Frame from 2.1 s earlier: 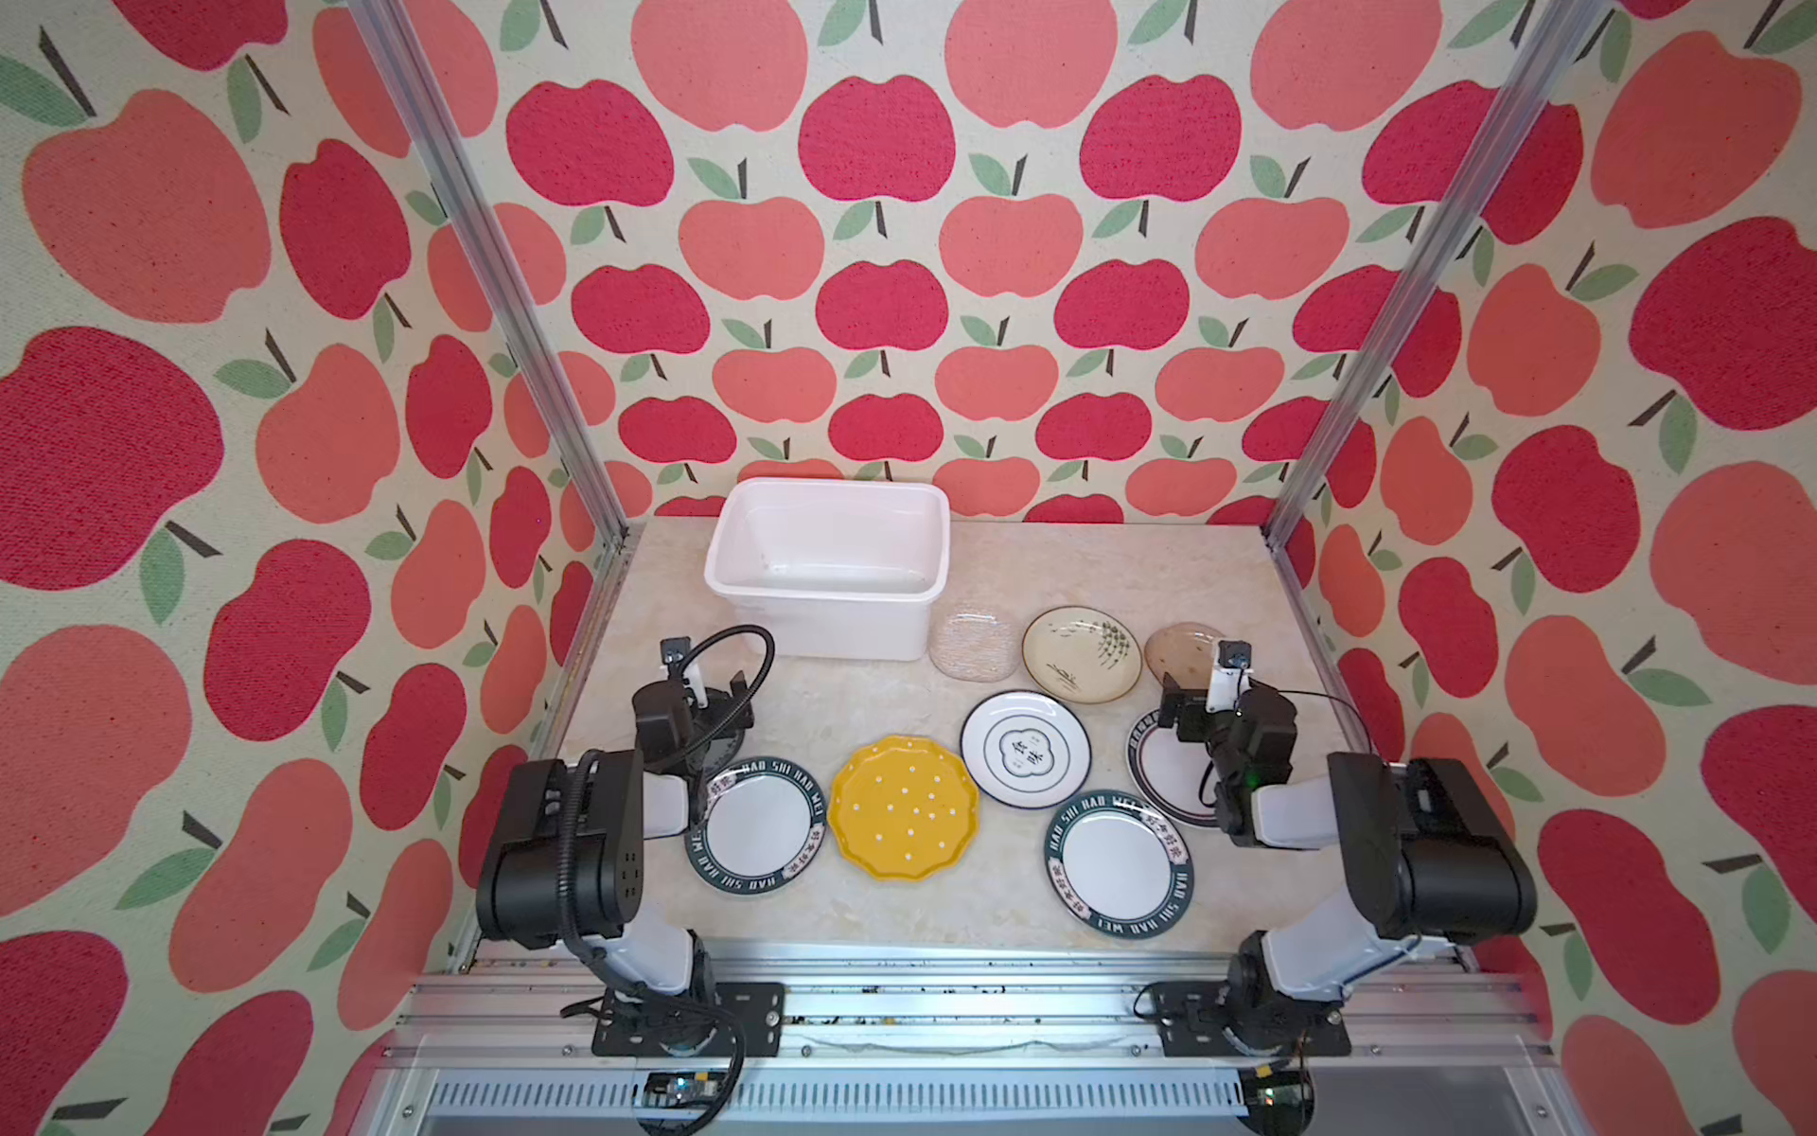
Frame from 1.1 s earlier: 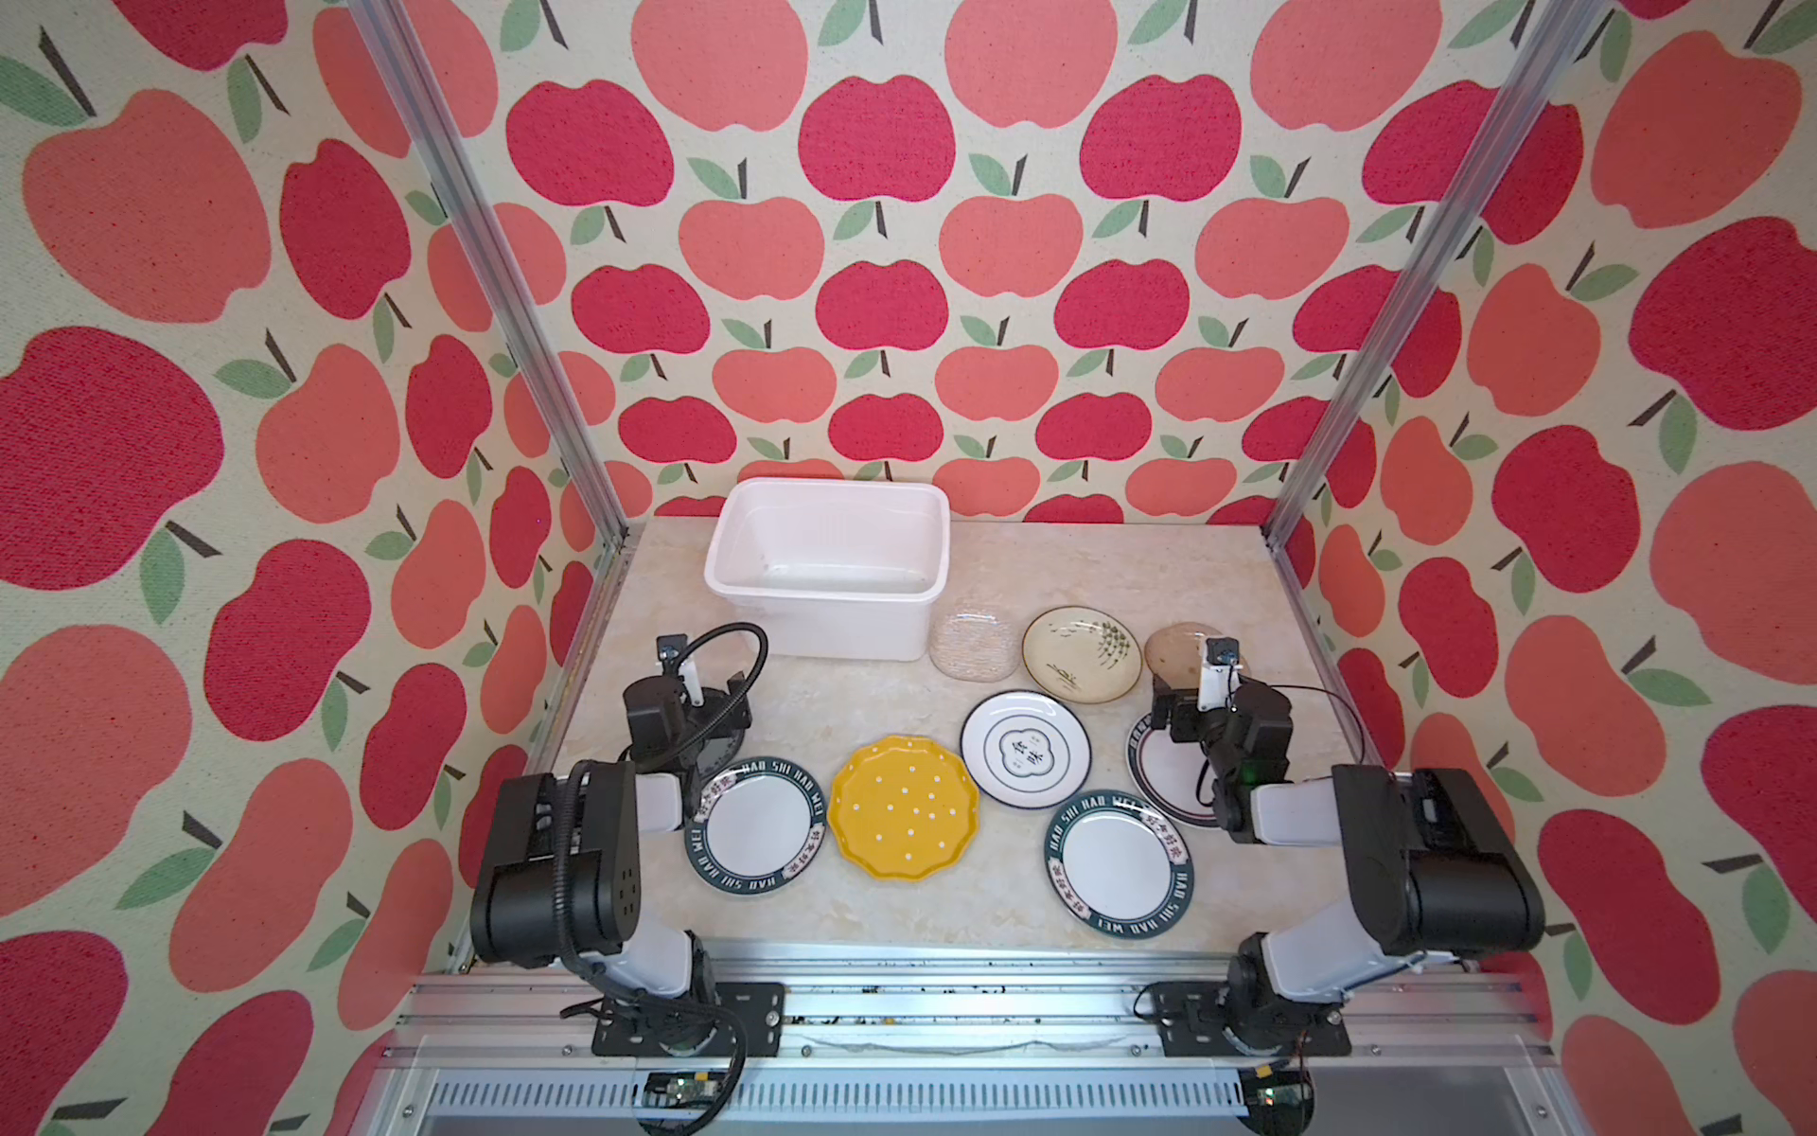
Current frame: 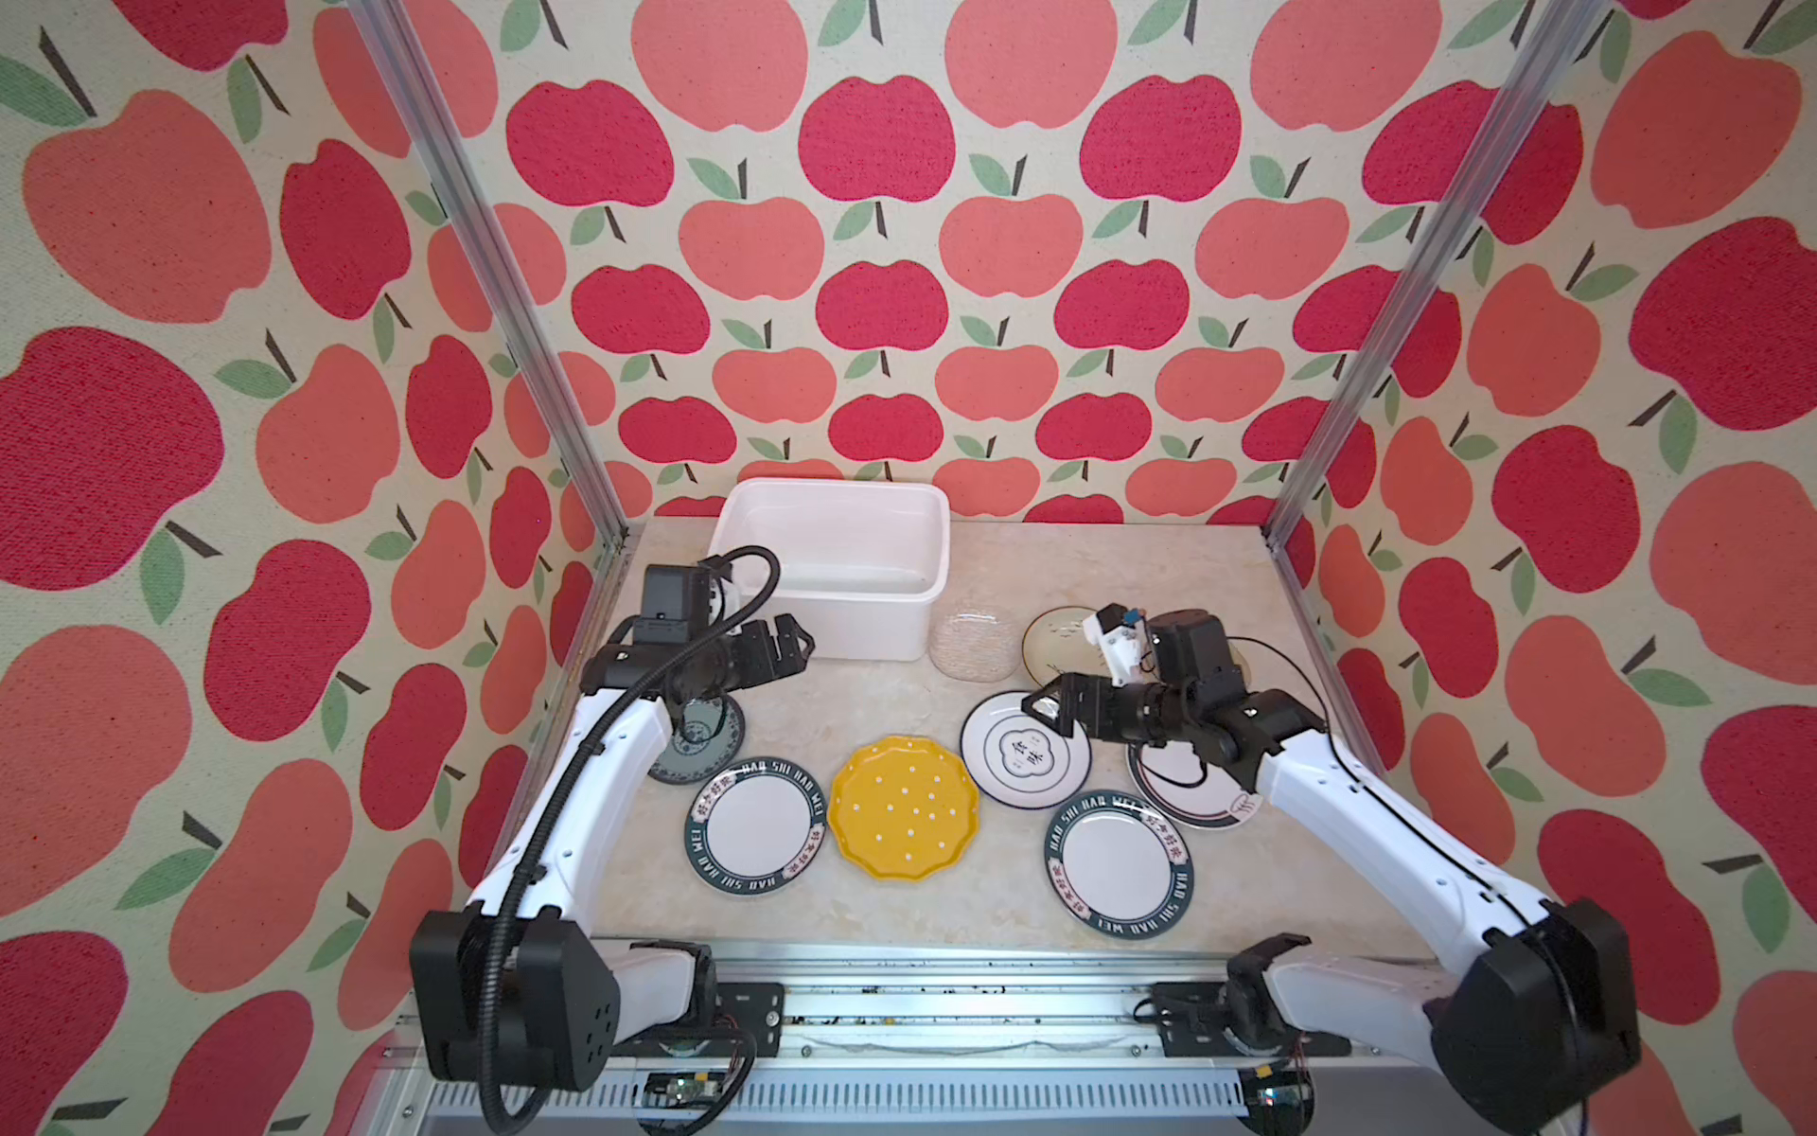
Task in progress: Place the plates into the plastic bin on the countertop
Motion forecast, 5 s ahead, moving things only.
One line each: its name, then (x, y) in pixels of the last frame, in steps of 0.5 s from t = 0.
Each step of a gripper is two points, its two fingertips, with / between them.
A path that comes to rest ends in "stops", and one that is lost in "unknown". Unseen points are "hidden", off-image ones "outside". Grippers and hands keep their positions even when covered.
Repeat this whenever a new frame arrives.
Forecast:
robot's left gripper: (747, 663)/(810, 643) (816, 751)/(879, 758) (819, 762)/(875, 768) (839, 782)/(884, 780) (847, 785)/(875, 782) (852, 784)/(870, 782) (855, 787)/(865, 786) (859, 786)/(866, 785) (855, 779)/(861, 778) (846, 783)/(853, 782) (841, 786)/(855, 784)
robot's right gripper: (1025, 704)/(1072, 712) (991, 821)/(1038, 816) (946, 818)/(987, 814) (938, 815)/(976, 810) (941, 817)/(976, 812) (952, 822)/(979, 815) (960, 819)/(982, 814) (962, 814)/(986, 807) (962, 800)/(982, 795) (966, 789)/(977, 787) (965, 770)/(972, 769)

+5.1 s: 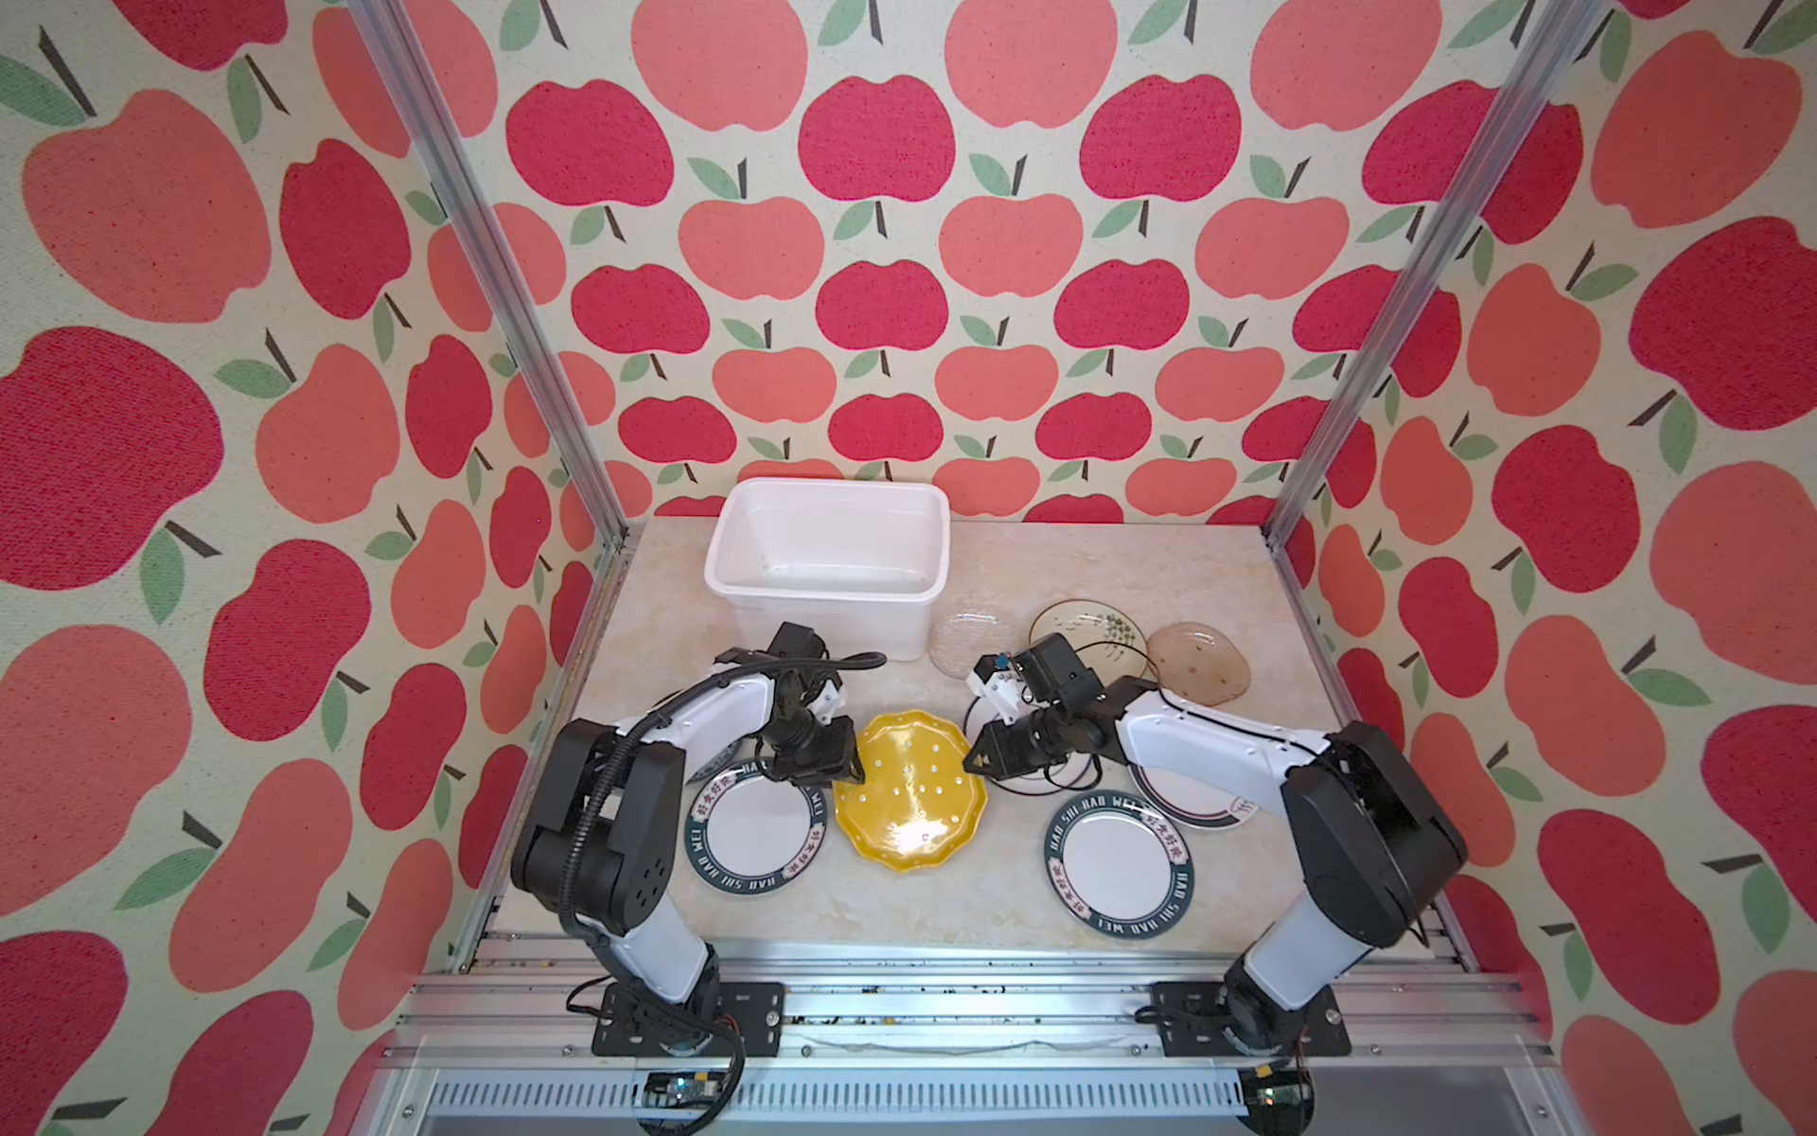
yellow dotted plate: (908, 787) (906, 797) (910, 763) (915, 725) (916, 716) (911, 700) (917, 681) (928, 648) (938, 615) (941, 594) (938, 568)
robot's left gripper: (841, 784)/(864, 779) (837, 739)/(878, 731) (832, 729)/(874, 719) (856, 732)/(887, 721) (871, 714)/(881, 709) (861, 706)/(872, 701) (870, 679)/(881, 673) (883, 643)/(893, 637) (891, 614)/(901, 607) (898, 606)/(906, 599) (885, 594)/(903, 576)
robot's right gripper: (963, 767)/(970, 766) (961, 762)/(966, 761) (968, 731)/(973, 731) (969, 704)/(973, 705) (970, 698)/(974, 699) (954, 663)/(974, 675) (979, 632)/(995, 645) (1002, 629)/(1020, 642) (991, 622)/(1005, 640) (981, 612)/(984, 619) (972, 580)/(977, 586)

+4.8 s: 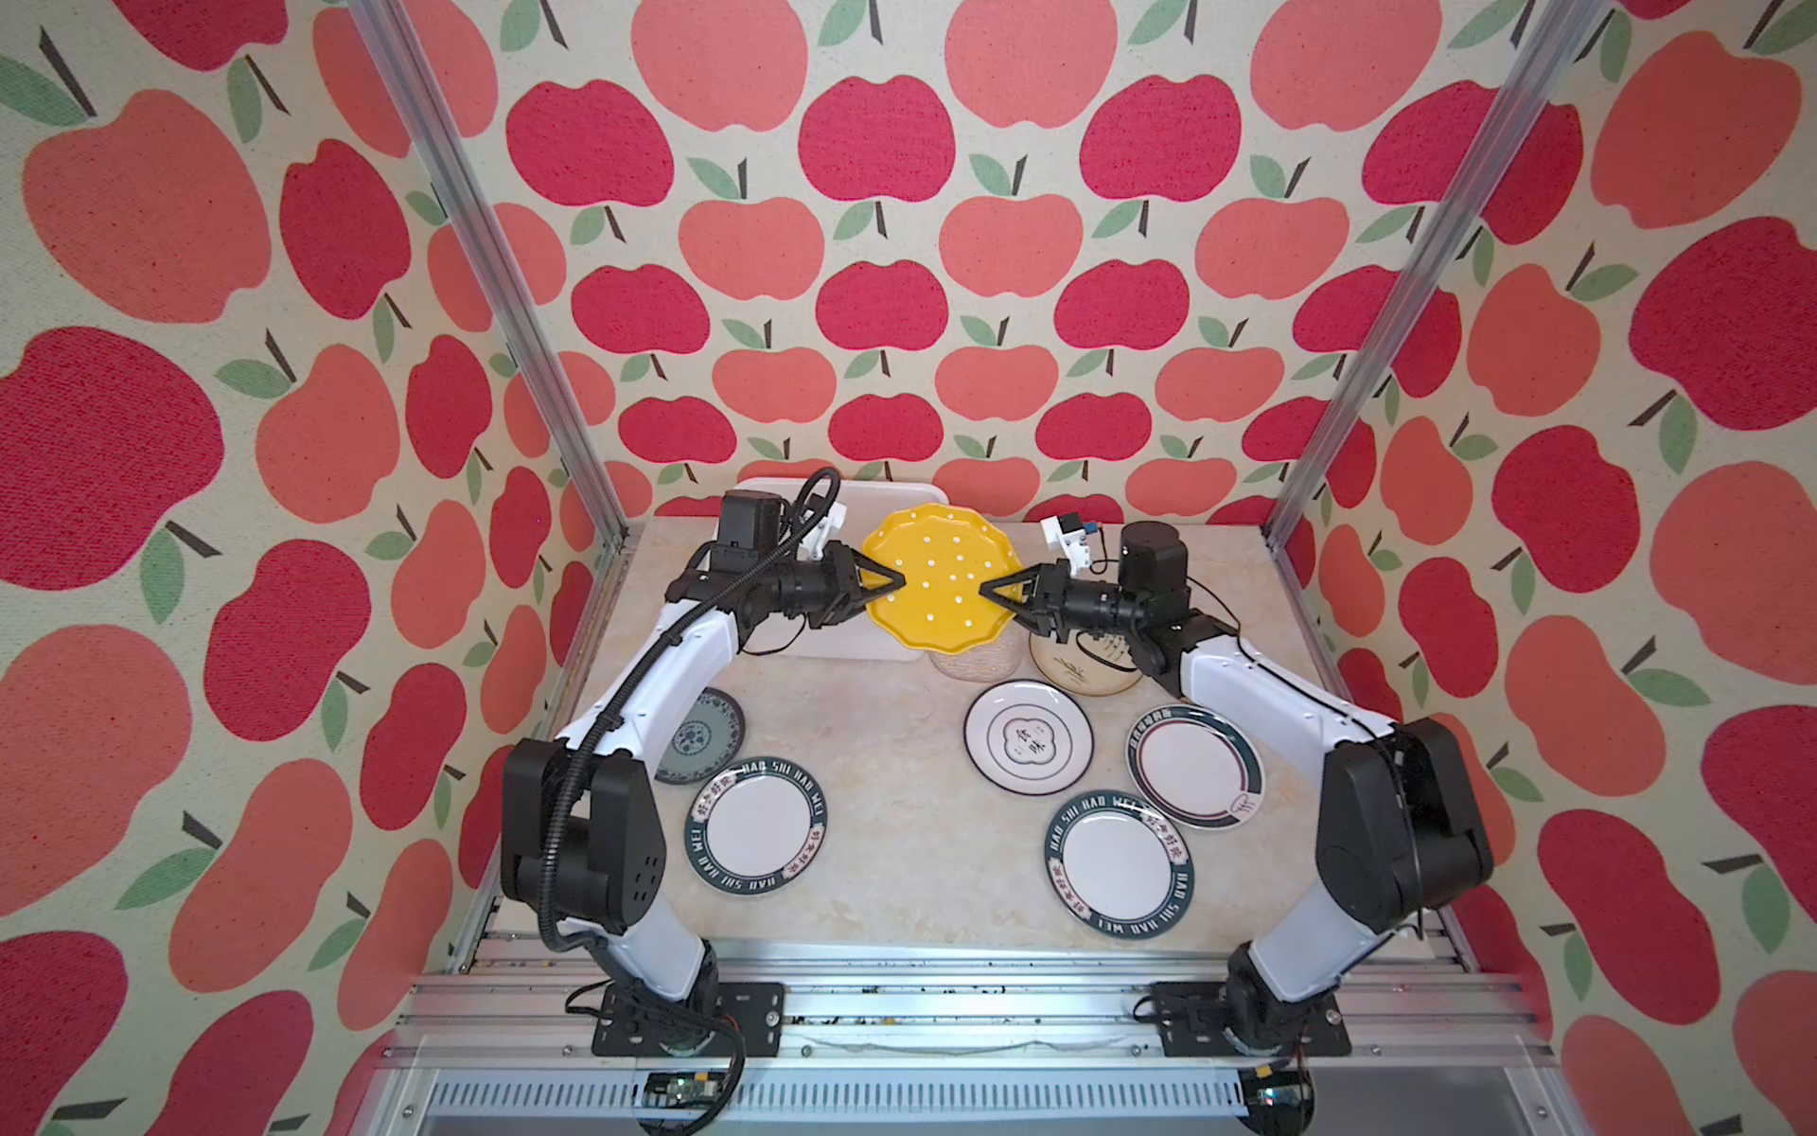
yellow dotted plate: (940, 577) (935, 554) (905, 515) (868, 535) (847, 556) (826, 586) (821, 603) (827, 609) stops
white plastic bin: (829, 565) (829, 565) (829, 565) (827, 574) (824, 581) (814, 601) stops
robot's left gripper: (896, 589)/(904, 581) (863, 593)/(890, 566) (767, 571)/(807, 544) (724, 604)/(770, 580) (730, 634)/(765, 596) (727, 641)/(759, 601) (714, 654)/(745, 611) (710, 659)/(742, 616) (705, 668)/(736, 625) (701, 674)/(732, 630) (695, 684)/(725, 637)
robot's right gripper: (981, 590)/(984, 598) (974, 565)/(981, 571) (947, 516)/(958, 523) (895, 531)/(906, 536) (878, 549)/(889, 551) (853, 583)/(865, 585) (854, 606)/(866, 610) (857, 621)/(868, 627) (848, 624)/(859, 631) (838, 622)/(855, 634) (834, 627)/(870, 655)

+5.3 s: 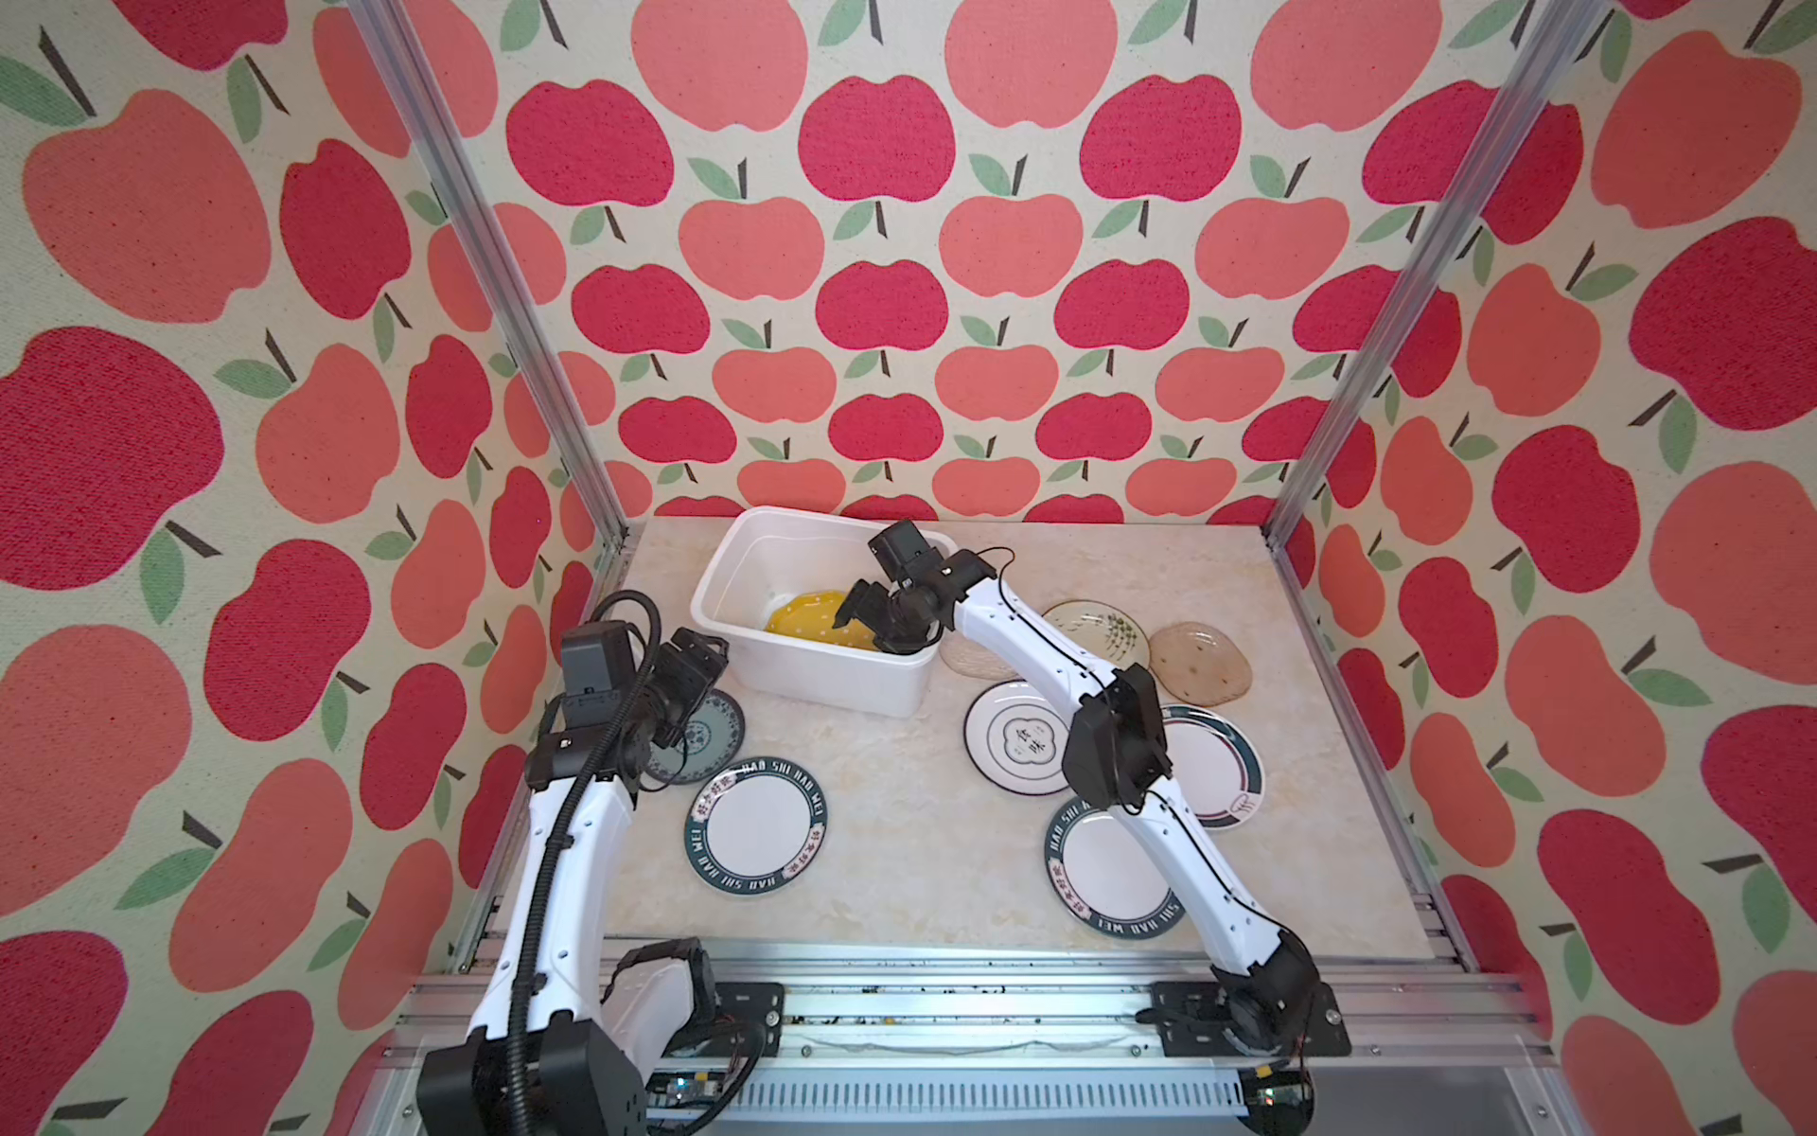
white plate with thin black rim: (1028, 736) (1028, 736) (1028, 736) (1028, 736) (1028, 736) (1028, 736) (1028, 736) (1028, 736) (1013, 736) (995, 740) (978, 747)
robot's left gripper: (692, 694)/(723, 643) (681, 707)/(717, 647) (655, 696)/(697, 629) (675, 703)/(727, 644) (790, 725)/(856, 712) (874, 757)/(944, 786) (886, 755)/(957, 798) stops
robot's right gripper: (834, 625)/(879, 660) (826, 610)/(873, 637) (854, 567)/(897, 552) (960, 632)/(1006, 627) (1073, 690)/(1127, 712) (1071, 720)/(1120, 743) (1061, 722)/(1105, 742) (1058, 731)/(1098, 748) (1052, 740)/(1072, 750) (1051, 751)/(1060, 755) (1041, 752)/(1045, 753)

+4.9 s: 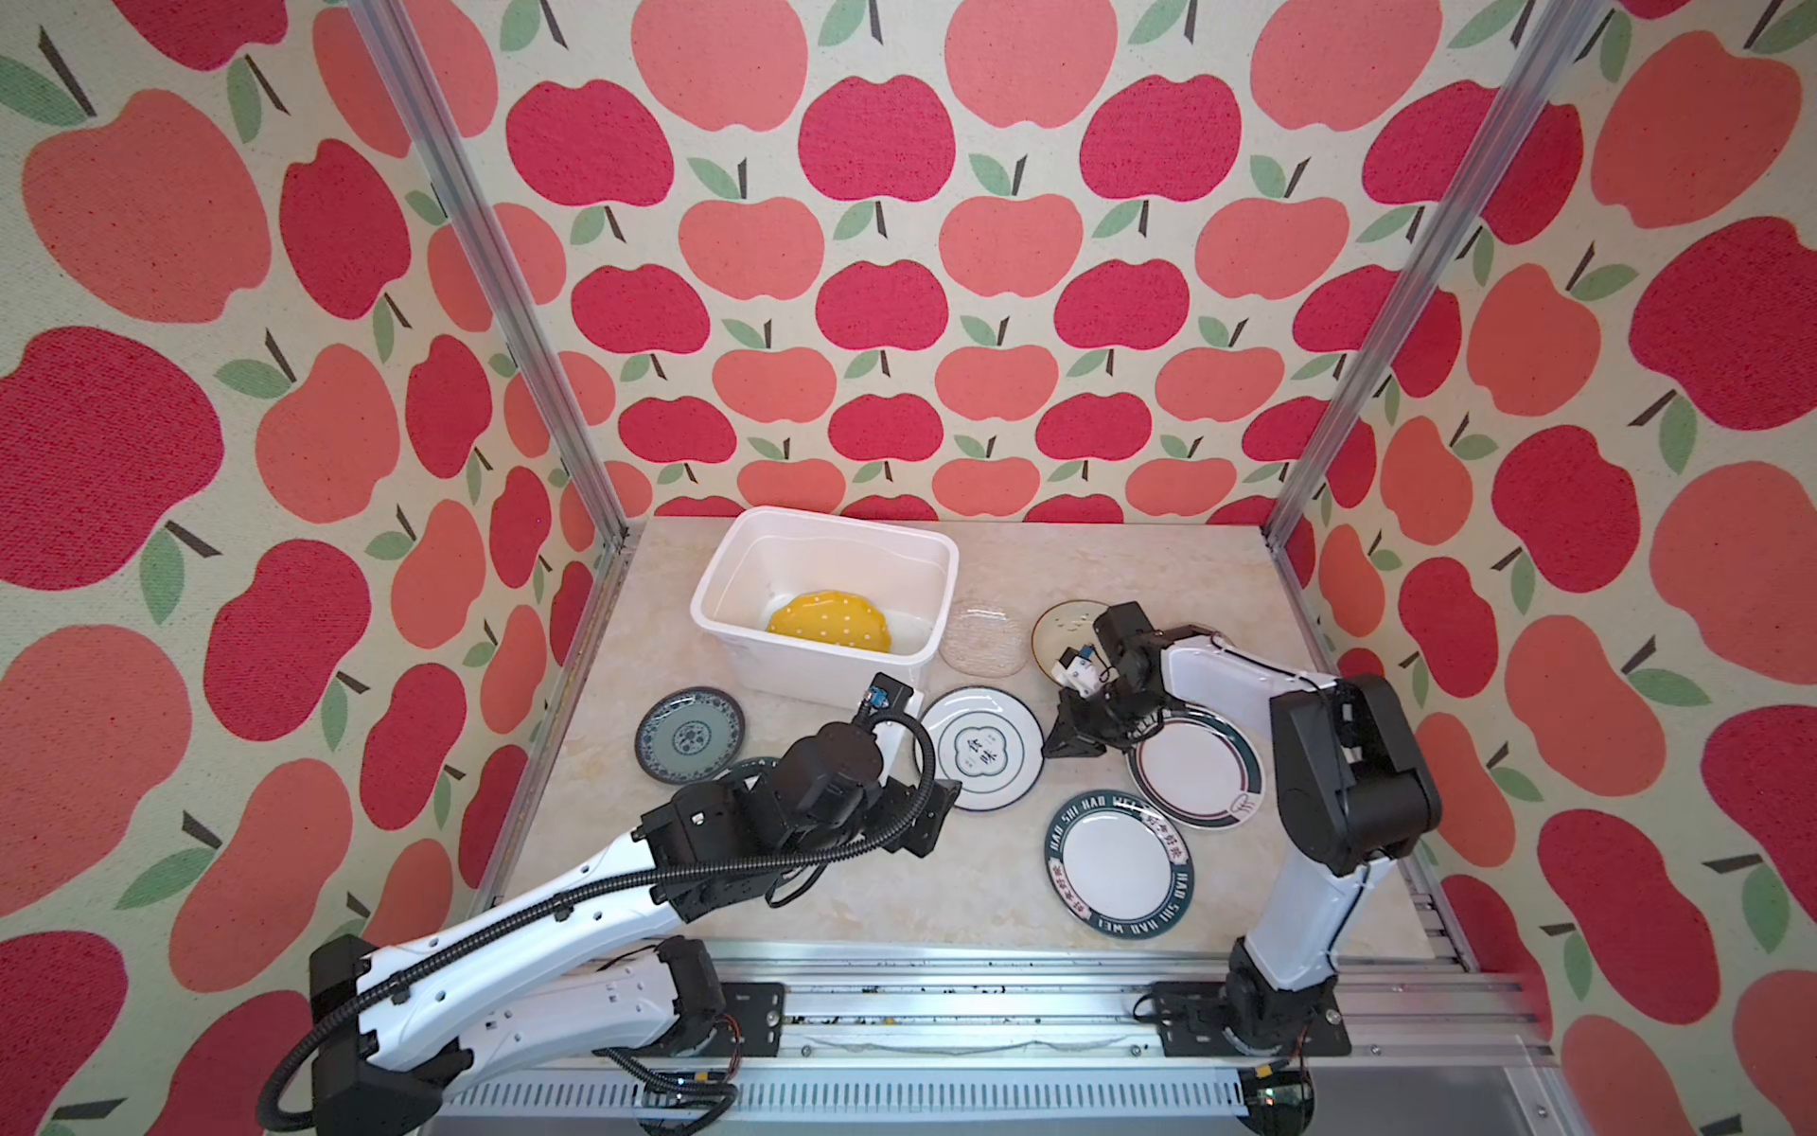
white plate with thin black rim: (980, 747) (977, 749) (977, 750) (977, 750) (972, 747) (968, 743) (967, 738) (965, 734) (981, 642) (954, 563) (882, 567)
robot's left gripper: (885, 747)/(958, 787) (849, 729)/(925, 753) (846, 736)/(921, 750) (870, 733)/(945, 754) (879, 731)/(954, 754) (879, 731)/(954, 754) (878, 730)/(953, 753) (873, 727)/(948, 749) (802, 709)/(884, 727) (704, 716)/(785, 701) (731, 761)/(794, 730)
robot's right gripper: (1043, 754)/(1046, 754) (1032, 749)/(1045, 755) (1023, 742)/(1056, 764) (1018, 753)/(1052, 785) (1004, 747)/(1035, 779) (993, 741)/(1018, 770) (987, 727)/(1004, 747) (993, 734)/(996, 738) (1044, 673)/(1049, 676) (981, 551)/(986, 554) (910, 551)/(914, 553)

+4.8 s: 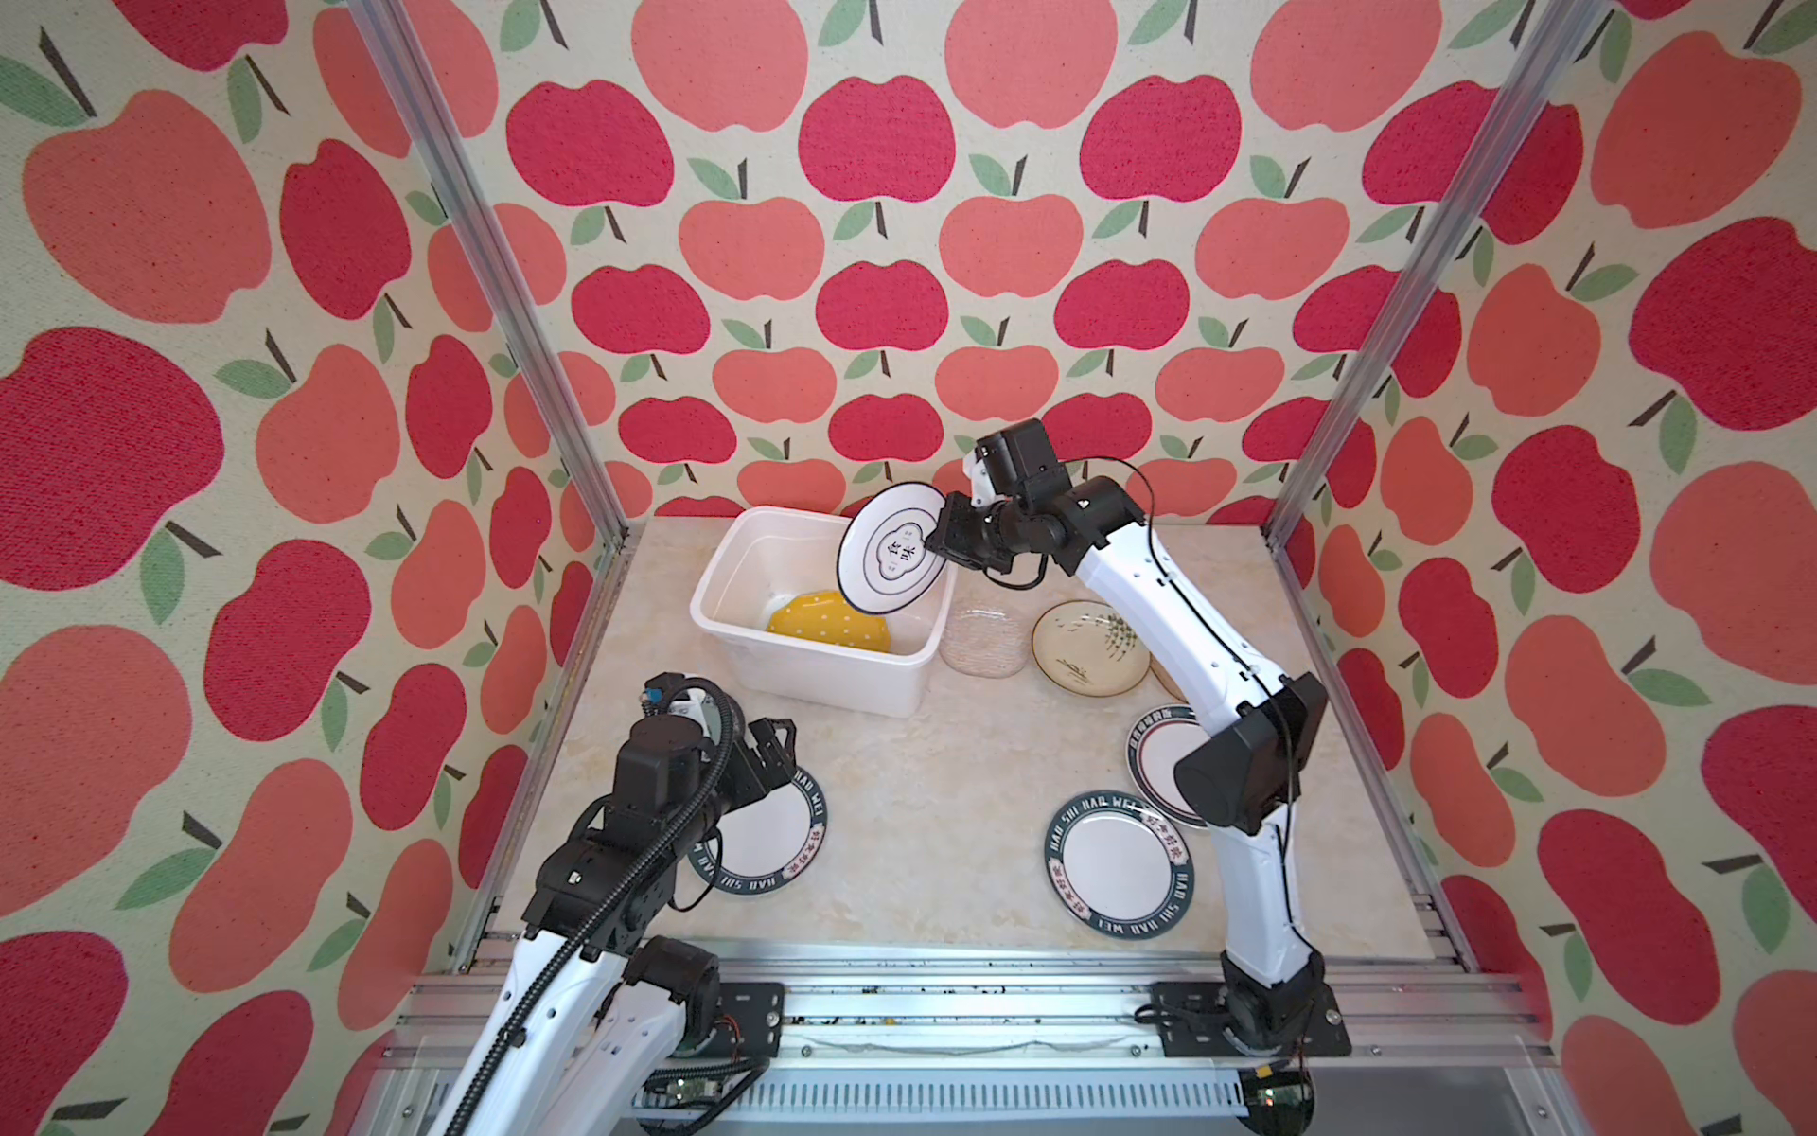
white plate with thin black rim: (894, 548) (863, 596) (848, 596) (832, 596) (815, 591) (812, 608) (809, 616) stops
robot's left gripper: (726, 754)/(791, 725) (732, 762)/(794, 729) (740, 765)/(802, 732) (739, 764)/(801, 732) (737, 760)/(798, 729) (738, 761)/(799, 730) (739, 762)/(800, 730) (741, 762)/(802, 731) (741, 763)/(803, 731) (747, 754)/(807, 728) (810, 739)/(869, 742)
robot's right gripper: (927, 542)/(932, 544) (887, 591)/(892, 592) (868, 583)/(873, 585) (859, 588)/(864, 589) (839, 592)/(844, 593) (828, 614)/(832, 615) (821, 623)/(835, 628) (811, 624)/(850, 636) (815, 629)/(869, 641) (806, 612)/(864, 613) (896, 545)/(960, 538)

